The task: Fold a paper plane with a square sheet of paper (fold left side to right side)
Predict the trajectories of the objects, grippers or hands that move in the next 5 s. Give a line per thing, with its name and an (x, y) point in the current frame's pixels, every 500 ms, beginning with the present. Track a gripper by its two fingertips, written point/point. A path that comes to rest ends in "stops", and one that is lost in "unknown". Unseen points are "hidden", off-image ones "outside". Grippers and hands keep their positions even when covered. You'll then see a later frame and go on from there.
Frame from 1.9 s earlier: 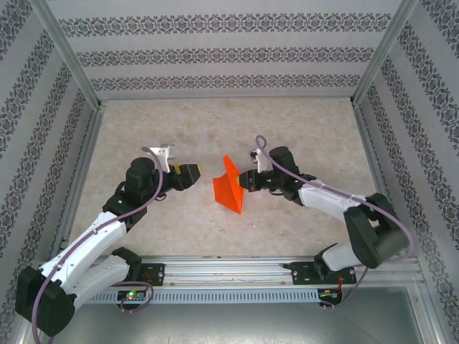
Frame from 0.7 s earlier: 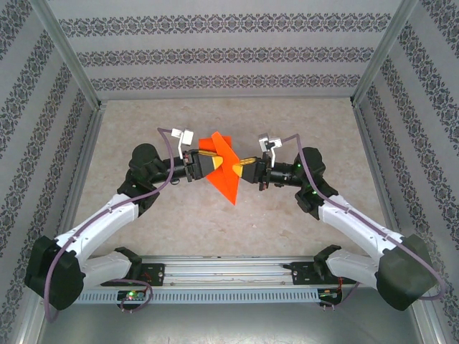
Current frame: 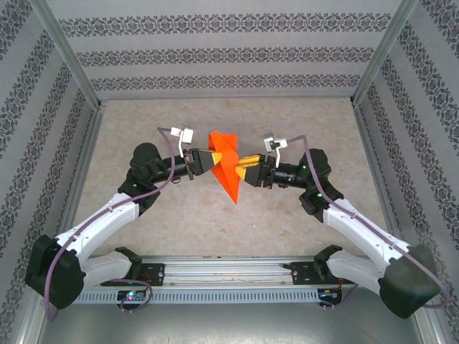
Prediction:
orange folded paper: (225, 162) (225, 161) (225, 161) (225, 161) (230, 161) (238, 169) (247, 177) (251, 184) stops
robot's left gripper: (222, 155)/(222, 155) (221, 154)/(221, 155) (222, 155)/(222, 155) (220, 152)/(222, 155) (192, 151)/(202, 156) (168, 155)/(182, 157) (155, 160)/(171, 160) (154, 161)/(171, 161) (156, 161)/(172, 161) (160, 161)/(178, 162) (175, 164)/(192, 165)
robot's right gripper: (236, 169)/(238, 164) (241, 177)/(247, 170) (230, 177)/(233, 174) (231, 172)/(231, 172) (236, 170)/(236, 170) (246, 165)/(246, 165) (251, 178)/(251, 178) (251, 191)/(251, 191) (246, 195)/(250, 191) (236, 193)/(252, 184) (250, 186)/(272, 183)

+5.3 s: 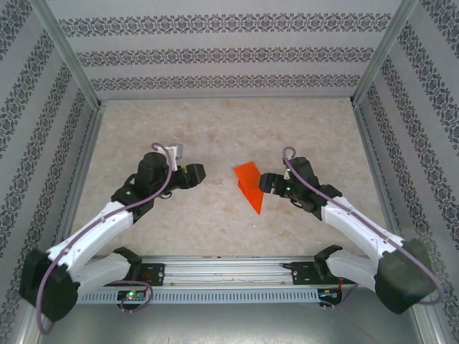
orange folded paper: (251, 186) (251, 186) (251, 186) (244, 191) (240, 197) (239, 201) (239, 203) (239, 204) (241, 207) stops
robot's left gripper: (192, 170)/(205, 169) (225, 184)/(235, 181) (238, 178)/(243, 176) (239, 179)/(239, 179) (232, 187)/(232, 187) (231, 190)/(231, 190) (230, 192)/(230, 192) (223, 192)/(228, 192) (217, 195)/(225, 200) (245, 216)/(253, 225) (239, 216)/(247, 226)
robot's right gripper: (262, 181)/(282, 185) (274, 178)/(290, 187) (275, 176)/(290, 186) (271, 182)/(284, 188) (249, 192)/(259, 194) (244, 186)/(247, 186) (244, 183)/(245, 183) (245, 183)/(245, 183) (249, 186)/(249, 186) stops

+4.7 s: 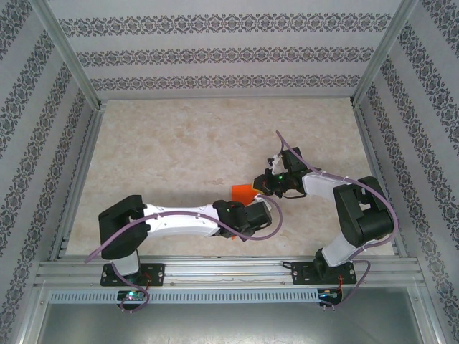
robot's left gripper: (243, 215)/(251, 225) (238, 217)/(245, 226) (240, 220)/(240, 221) (241, 222)/(243, 224) (242, 223)/(243, 224) (240, 222)/(240, 222) (243, 222)/(243, 222) (241, 217)/(241, 217) stops
robot's right gripper: (252, 188)/(252, 188) (252, 188)/(252, 188) (253, 188)/(253, 188) (256, 189)/(256, 189) (257, 189)/(258, 190) (275, 175)/(281, 181) (273, 183)/(279, 188) (257, 192)/(264, 196) (250, 195)/(258, 198) (247, 198)/(254, 202) (245, 198)/(252, 201)

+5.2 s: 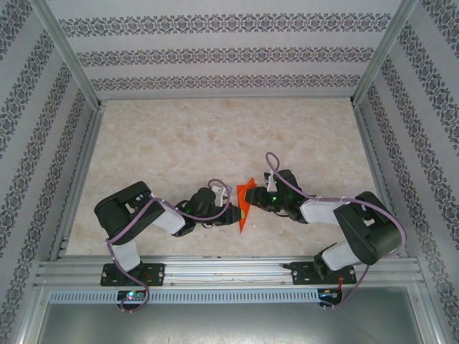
robot's left gripper: (244, 215)/(244, 215) (244, 215)/(244, 215) (242, 216)/(244, 216) (236, 208)/(241, 206) (240, 207)/(244, 205) (241, 208)/(242, 207) (241, 207)/(242, 207) (242, 205)/(242, 204) stops

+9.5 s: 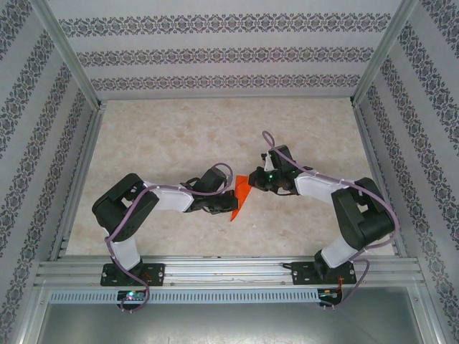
robot's right gripper: (248, 183)/(250, 183) (244, 188)/(245, 189) (242, 188)/(243, 188) (243, 187)/(244, 188) (246, 182)/(246, 183) (256, 170)/(257, 170) (250, 178)/(251, 178) (236, 193)/(237, 193) stops

